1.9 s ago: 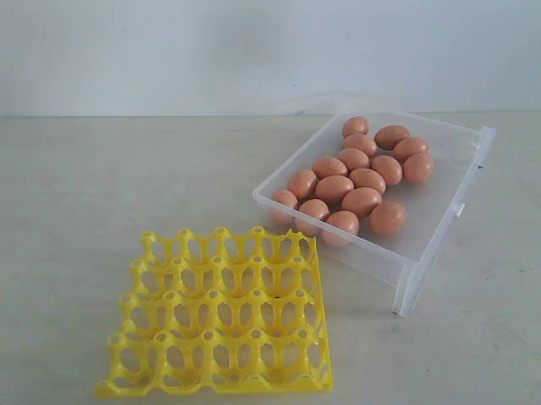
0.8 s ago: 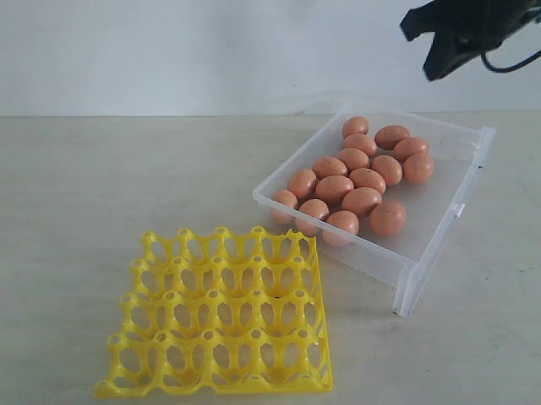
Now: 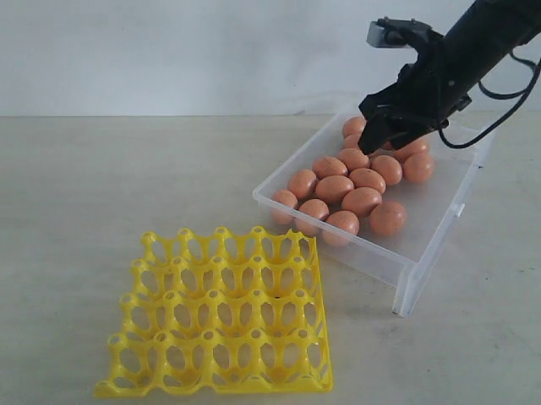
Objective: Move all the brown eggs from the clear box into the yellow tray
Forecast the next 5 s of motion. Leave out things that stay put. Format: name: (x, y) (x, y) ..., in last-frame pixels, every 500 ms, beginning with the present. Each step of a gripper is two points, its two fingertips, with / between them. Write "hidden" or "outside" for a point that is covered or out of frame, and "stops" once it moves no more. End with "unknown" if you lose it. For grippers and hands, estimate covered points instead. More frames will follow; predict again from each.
brown egg: (386, 170) (386, 171) (386, 172) (385, 173) hidden hidden (344, 47) (421, 124) hidden (303, 39) (145, 124)
brown egg: (387, 219) (396, 222) (406, 226) (415, 230) (401, 226) (391, 222) stops
brown egg: (362, 202) (364, 205) (366, 208) (369, 212) (366, 209) (363, 206) stops
robot's right gripper: (362, 147)/(390, 143) (368, 151)/(395, 143) (367, 167)/(393, 159) (370, 184)/(392, 178) (371, 168)/(394, 162) (392, 132)/(423, 133) outside (392, 212)/(405, 183) outside outside/(321, 6) (68, 156)/(98, 151)

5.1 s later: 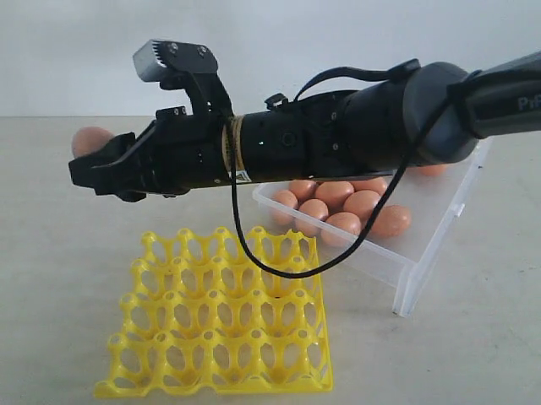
brown egg: (93, 152) (126, 181) (147, 219) (151, 235) (156, 236) (154, 239) (149, 234) (146, 220) (160, 233) (159, 245) (165, 243)
robot's right gripper: (74, 171)/(107, 161) (105, 238)/(133, 224) (135, 235)/(161, 220) (138, 255)/(164, 238) (145, 255)/(171, 236) (142, 253)/(173, 233) (143, 243)/(168, 227) (135, 221)/(161, 207) (154, 242)/(177, 223) (151, 254)/(180, 228) (147, 223)/(179, 198)

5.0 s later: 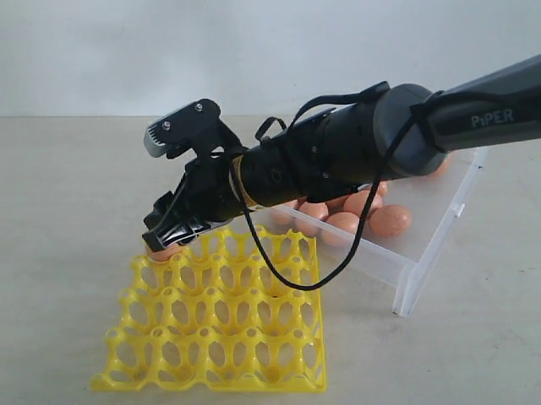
brown egg: (390, 221) (390, 221) (390, 221) (390, 221) (390, 221) (390, 222) (387, 224) hidden hidden (411, 63) (213, 113)
robot's right gripper: (147, 226)/(179, 201) (217, 107)/(259, 92) (413, 205)/(454, 188) (379, 166)/(392, 134) (363, 166)/(370, 133) (380, 223)/(371, 190) (394, 240)/(386, 215) (337, 139)/(364, 129) (353, 186)/(389, 187) (448, 15)/(492, 24) (166, 135)/(194, 137)

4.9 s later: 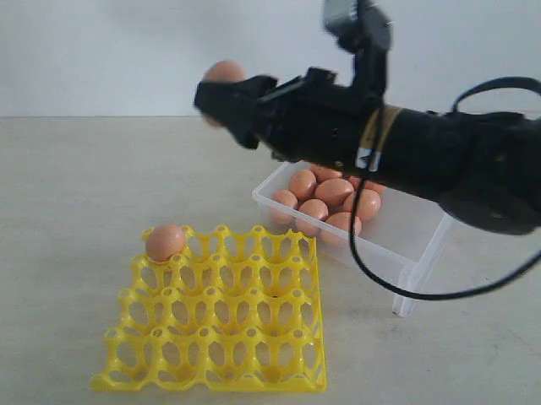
brown egg: (223, 93) (173, 192) (200, 213) (198, 222) (195, 242) stops
brown egg: (369, 181) (369, 181) hidden hidden hidden hidden (363, 180) (346, 175) (351, 181) stops
brown egg: (362, 204) (362, 204) (362, 204) (362, 204) (362, 204) (362, 204) (357, 204) (341, 198) (342, 203) stops
clear plastic box: (377, 199) (377, 199) (377, 199) (377, 199) (377, 199) (377, 199) (370, 196) (359, 192) stops
robot's right gripper: (197, 99)/(226, 104) (157, 199)/(182, 193) (187, 228)/(211, 215) (187, 238)/(209, 222) (183, 240)/(209, 219) (180, 234)/(208, 215) (375, 135)/(413, 115) (345, 145)/(378, 154) (329, 154)/(360, 155) (330, 174)/(354, 160) (335, 173)/(359, 159)

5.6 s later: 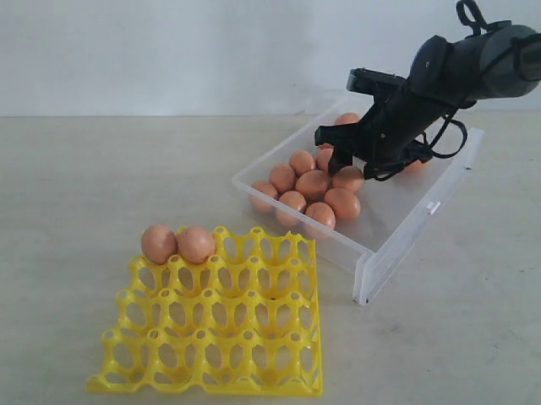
brown egg: (347, 180) (349, 179) (348, 161) (332, 137) (294, 124) (255, 111) (227, 198) (219, 219) (225, 228) (231, 238) (236, 246)
robot's right gripper: (330, 168)/(362, 173) (333, 179)/(358, 185) (338, 148)/(364, 155) (309, 125)/(343, 122) outside (237, 81)/(248, 100) (213, 212)/(235, 195) (203, 231)/(225, 215) (206, 235)/(229, 220) (213, 237)/(236, 220) (210, 239)/(240, 218)

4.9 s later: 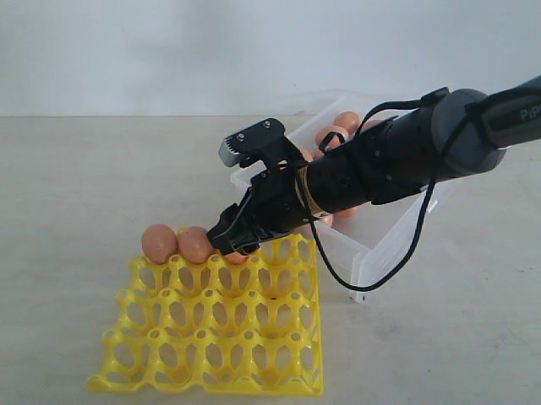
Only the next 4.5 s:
brown egg: (340, 200) (340, 200) (340, 200) (340, 200) (340, 200) (340, 170) (340, 120) (323, 105) (302, 100) (281, 94)
robot's right gripper: (210, 239)/(240, 218) (240, 143)/(276, 122) (432, 125)/(481, 101) (352, 134)/(390, 128) (322, 173)/(354, 169) (326, 207)/(349, 204) (324, 145)/(350, 144) (331, 101)/(368, 100) (283, 196)/(316, 179) (267, 81)/(290, 103)

